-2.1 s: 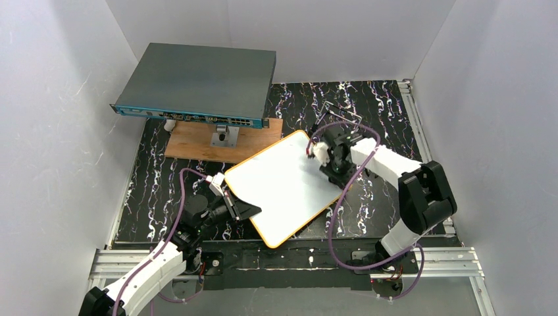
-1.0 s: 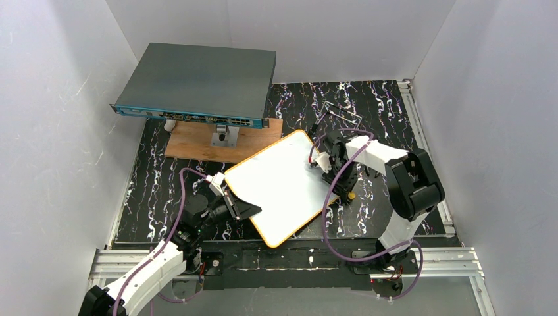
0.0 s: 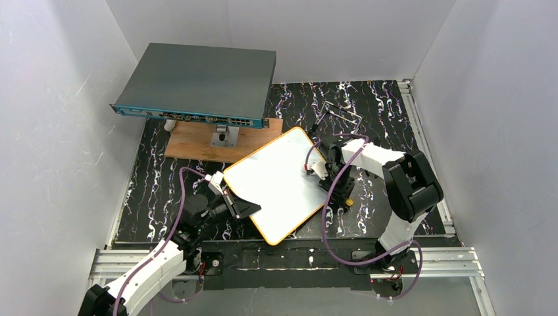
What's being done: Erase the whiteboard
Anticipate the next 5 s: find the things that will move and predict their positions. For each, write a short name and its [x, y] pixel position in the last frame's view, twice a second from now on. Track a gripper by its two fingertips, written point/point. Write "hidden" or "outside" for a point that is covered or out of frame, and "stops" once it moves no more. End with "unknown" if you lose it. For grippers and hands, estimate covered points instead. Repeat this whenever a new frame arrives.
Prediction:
yellow-framed whiteboard: [281, 184] [281, 184] [281, 184] [284, 184] [289, 184] [292, 183] [295, 181] [299, 180] [312, 173] [326, 166] [358, 149]
small yellow and black eraser: [347, 202] [341, 202] [347, 200] [362, 189] [368, 184] [367, 184] [365, 184] [364, 183] hidden hidden hidden
robot's left gripper: [261, 208]/[261, 208] [261, 208]/[261, 208] [261, 208]/[261, 208] [261, 208]/[261, 208] [263, 204]/[263, 204] [264, 201]/[264, 201] [264, 199]/[264, 199] [263, 196]/[263, 196] [267, 192]/[267, 192] [261, 174]/[268, 189] [235, 171]/[251, 196]
robot's right gripper: [342, 206]/[345, 202] [327, 216]/[329, 211] [343, 203]/[346, 199] [359, 178]/[364, 176] [356, 192]/[369, 187] [357, 190]/[371, 184] [356, 177]/[369, 161] [333, 155]/[331, 129] [316, 163]/[314, 149] [320, 159]/[319, 158] [383, 113]/[384, 113]

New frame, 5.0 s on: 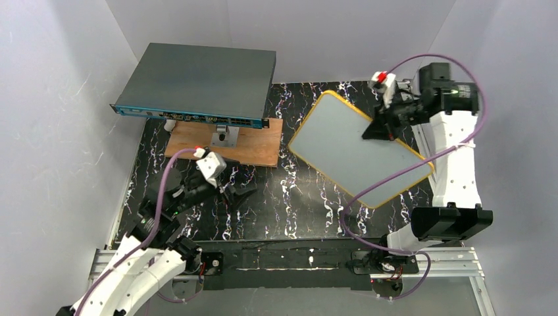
yellow-framed whiteboard: [357, 151] [376, 116] [358, 105] [356, 106] [353, 107] [351, 108] [347, 109] stops
robot's left gripper: [242, 163]/[257, 189] [231, 185]/[248, 206] stops
robot's right gripper: [363, 135]/[363, 134] [386, 97]/[387, 97] [369, 92]/[369, 92] [359, 89]/[360, 88] [357, 89]/[357, 89] [355, 92]/[355, 91] [350, 92]/[350, 92] [346, 92]/[347, 92] [339, 89]/[342, 85] [341, 88]/[350, 78] [342, 82]/[354, 71]

